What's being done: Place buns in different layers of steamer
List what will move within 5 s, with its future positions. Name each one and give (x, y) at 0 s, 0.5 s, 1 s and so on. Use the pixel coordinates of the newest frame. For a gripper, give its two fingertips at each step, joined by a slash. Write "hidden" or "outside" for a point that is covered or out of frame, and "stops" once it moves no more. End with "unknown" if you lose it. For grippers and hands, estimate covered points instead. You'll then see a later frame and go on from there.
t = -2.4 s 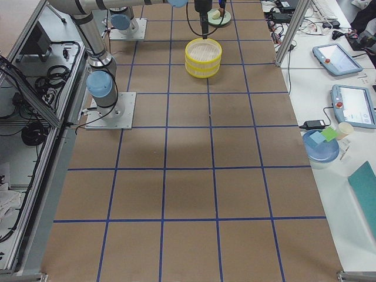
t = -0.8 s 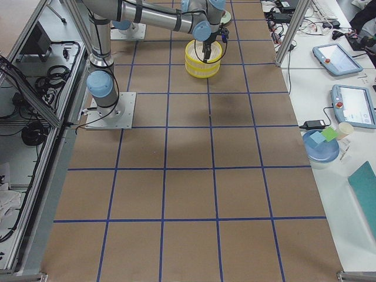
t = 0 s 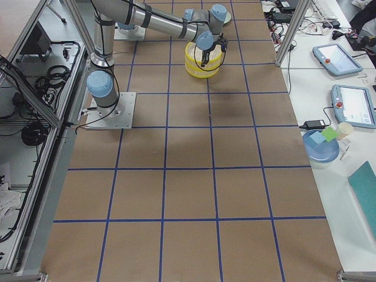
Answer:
yellow steamer layer: (203, 53) (199, 47) (196, 40) (193, 38) (192, 41) stops
robot's left gripper: outside outside/(207, 2) (215, 2)/(212, 10) (217, 8)/(215, 15) (215, 8)/(216, 15) (216, 11)/(218, 18) (215, 13)/(217, 19) (215, 16)/(216, 18) (218, 14)/(218, 15) (223, 16)/(223, 16) (222, 27)/(222, 28)
robot's right gripper: (202, 65)/(202, 67) (199, 57)/(199, 58) (194, 45)/(194, 46) (191, 55)/(191, 56) stops

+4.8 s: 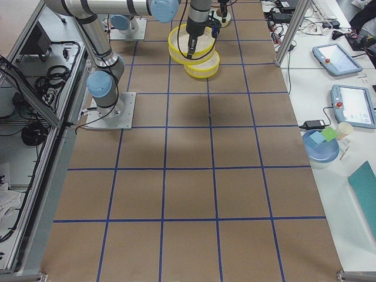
yellow steamer layer: (191, 43) (191, 43) (191, 43) (192, 43) (195, 43) (198, 43) (201, 46) (202, 49) (204, 52) stops
robot's left gripper: (223, 22)/(223, 23) (218, 37)/(218, 37) (209, 48)/(209, 48) (206, 45)/(207, 50) (206, 42)/(208, 48) (214, 28)/(215, 34) (218, 8)/(216, 16) (217, 2)/(214, 8) (219, 4)/(214, 10) (222, 8)/(217, 13) (223, 11)/(218, 16)
robot's right gripper: (190, 57)/(189, 58) (190, 57)/(190, 58) (189, 57)/(189, 58) (189, 57)/(189, 58) (189, 56)/(189, 57) (196, 56)/(196, 57) (206, 56)/(206, 57) (205, 63)/(205, 63) (204, 64)/(204, 65) stops

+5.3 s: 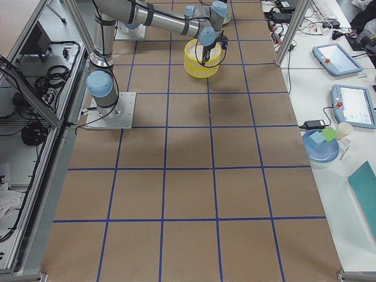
brown bun: hidden hidden hidden hidden (223, 17) (214, 31) (210, 43) (208, 52) (209, 55) stops
robot's left gripper: (222, 13)/(218, 17) (221, 15)/(220, 17) (223, 11)/(223, 12) (227, 9)/(227, 10) (227, 16)/(227, 17) (213, 34)/(213, 35) (206, 39)/(207, 41) (207, 34)/(209, 38) (211, 11)/(212, 16) outside outside
robot's right gripper: (203, 65)/(203, 65) (201, 64)/(201, 65) (203, 52)/(204, 59) (202, 33)/(203, 44) (205, 26)/(205, 38) (205, 24)/(206, 36) (204, 26)/(206, 37) stops

